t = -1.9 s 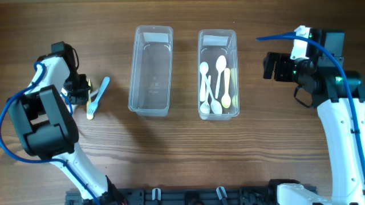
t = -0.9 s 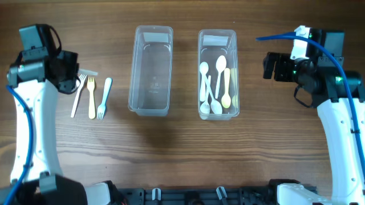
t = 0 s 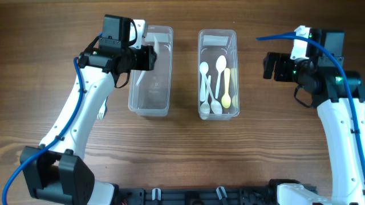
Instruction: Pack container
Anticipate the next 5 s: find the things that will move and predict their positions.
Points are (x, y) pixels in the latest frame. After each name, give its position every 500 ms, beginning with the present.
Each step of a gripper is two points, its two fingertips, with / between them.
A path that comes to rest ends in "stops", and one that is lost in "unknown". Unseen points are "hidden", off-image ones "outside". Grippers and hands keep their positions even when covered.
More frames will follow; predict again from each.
translucent white plastic fork: (148, 61) (150, 70) stops
light blue plastic fork: (104, 99) (104, 99) (104, 99) (104, 99) (106, 99) (108, 99) hidden hidden (91, 93) stops
robot's left gripper: (141, 55)/(157, 56) (111, 68)/(137, 70) (92, 93)/(114, 90) (91, 97)/(114, 93) (96, 94)/(118, 91) (107, 95)/(111, 95) (103, 91)/(104, 91) (80, 81)/(108, 77) (79, 95)/(105, 89) (81, 97)/(105, 90) (82, 95)/(107, 91)

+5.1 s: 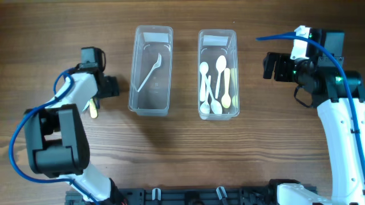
translucent white plastic fork: (150, 72) (150, 72) (150, 72) (150, 72) (150, 72) (150, 72) (150, 72) (164, 70) (160, 70) stops
light blue plastic fork: (93, 95) (93, 95) (92, 97) (91, 98) (99, 95) (92, 85) (132, 65) (142, 85) stops
yellow plastic fork: (92, 97) (92, 97) (92, 97) (92, 97) (100, 99) (99, 99) (99, 99) hidden (99, 99) stops
robot's left gripper: (86, 94)/(111, 90) (90, 90)/(113, 88) (88, 90)/(107, 88) (89, 90)/(106, 88) (97, 91)/(98, 91) (89, 82)/(89, 82) (132, 59)/(132, 59) (132, 68)/(160, 67) (94, 91)/(113, 71) (88, 119)/(93, 94) (90, 114)/(92, 95)

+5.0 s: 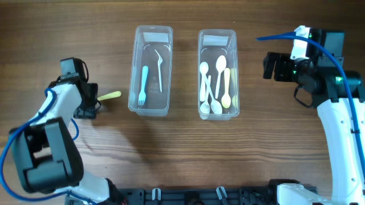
yellow plastic fork: (99, 99) (99, 99) (99, 99) (99, 98) (99, 97) (102, 98) (103, 98) (103, 98) (104, 96) (107, 85) (128, 66)
robot's left gripper: (90, 114)/(92, 95) (91, 107)/(92, 95) (87, 110)/(88, 96) (86, 103)/(87, 94) (89, 99)/(90, 95) (84, 92)/(86, 82) (87, 102)/(92, 85) (91, 97)/(92, 92) (92, 94)/(93, 91) (89, 77)/(89, 77) (111, 45)/(111, 45)

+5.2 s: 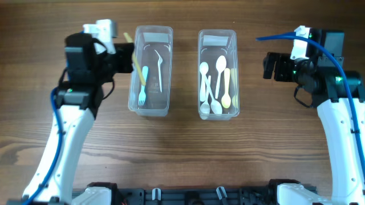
yellow plastic fork: (135, 59) (148, 84) stops
white plastic fork: hidden (74, 95) hidden (74, 95) (74, 95) (75, 92) (83, 69) (117, 68) (152, 77) stops
robot's left gripper: (132, 45)/(132, 45) (133, 51)/(152, 52) (61, 79)/(91, 67) (53, 90)/(80, 76) (59, 89)/(85, 76) (67, 91)/(89, 84) (78, 87)/(78, 87) (131, 41)/(132, 41) (128, 43)/(156, 43) (44, 50)/(77, 36) (50, 66)/(82, 53)

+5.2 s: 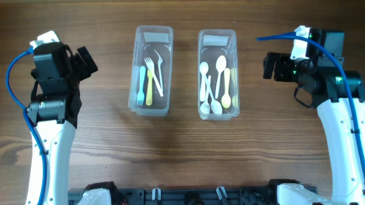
robot's left gripper: (50, 66)/(82, 53) (50, 66)/(82, 53) (50, 66)/(82, 53) (50, 66)/(82, 53) (50, 66)/(82, 53) (50, 66)/(82, 53) (50, 66)/(82, 53) (46, 75)/(79, 61) outside/(39, 152) (54, 129)/(89, 119) (86, 120)/(115, 113)
robot's right gripper: (265, 61)/(296, 63) (267, 61)/(302, 60) (317, 147)/outside (280, 127)/(323, 119) (255, 106)/(287, 101) (253, 107)/(285, 102) stops

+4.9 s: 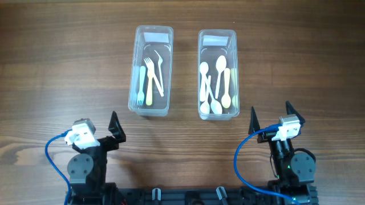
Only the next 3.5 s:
robot's left gripper: (84, 119)/(114, 113) (87, 120)/(116, 115) (94, 117)/(124, 117) (97, 116)/(127, 118) stops

